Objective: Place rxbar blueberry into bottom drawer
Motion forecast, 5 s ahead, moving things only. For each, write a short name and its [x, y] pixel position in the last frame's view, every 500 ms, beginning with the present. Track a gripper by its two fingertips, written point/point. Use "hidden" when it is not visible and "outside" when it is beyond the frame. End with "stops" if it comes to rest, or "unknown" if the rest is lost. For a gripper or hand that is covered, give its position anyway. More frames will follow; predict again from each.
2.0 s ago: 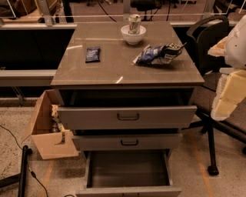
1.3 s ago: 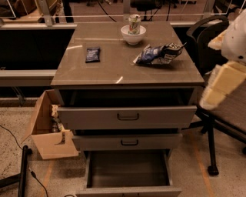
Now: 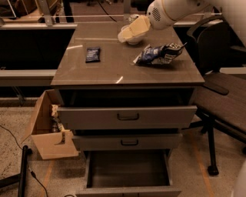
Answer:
robot gripper with yellow fingers: [120, 40]/[141, 28] [118, 37]/[142, 27] [108, 30]/[143, 22] [95, 27]/[140, 22] [81, 30]/[125, 31] [78, 32]/[122, 33] [72, 35]/[116, 35] [66, 42]/[109, 42] [66, 48]/[108, 49] [69, 55]/[105, 54] [76, 61]/[103, 56]

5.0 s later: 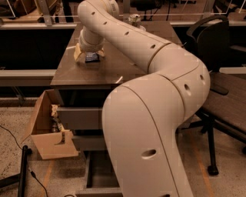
blue RXBAR blueberry bar: [93, 55] [91, 55] [91, 57] [93, 58] [94, 59] [100, 61] [110, 60] [110, 67] [109, 81] [110, 106] [114, 132]
robot gripper with yellow fingers: [76, 61]/[103, 56] [80, 60]/[98, 56] [83, 60]/[97, 57] [84, 61]/[99, 57] [86, 61]/[101, 57] [95, 65]/[106, 60] [106, 65]/[113, 60] [107, 72]/[114, 67] [107, 88]/[113, 82] [108, 113]/[114, 106] [110, 140]/[117, 133]

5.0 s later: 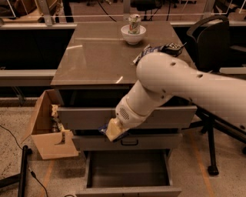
blue RXBAR blueberry bar: [114, 132] [115, 138] [115, 138] [116, 159] [120, 158] [123, 157] [121, 169] [121, 171] [123, 170] stops
robot gripper with yellow fingers: [110, 140]/[117, 133] [111, 146]/[118, 138] [111, 147]/[118, 139] [115, 168]/[118, 160] [119, 165]/[122, 158] [121, 163]/[124, 158] [120, 174]/[123, 170] [120, 176]/[123, 171] [122, 175]/[125, 170] stops

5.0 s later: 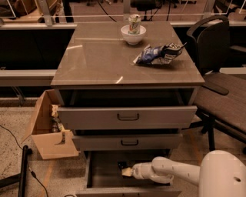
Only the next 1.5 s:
blue RXBAR blueberry bar: [124, 170] [123, 170] [123, 174] [125, 179]

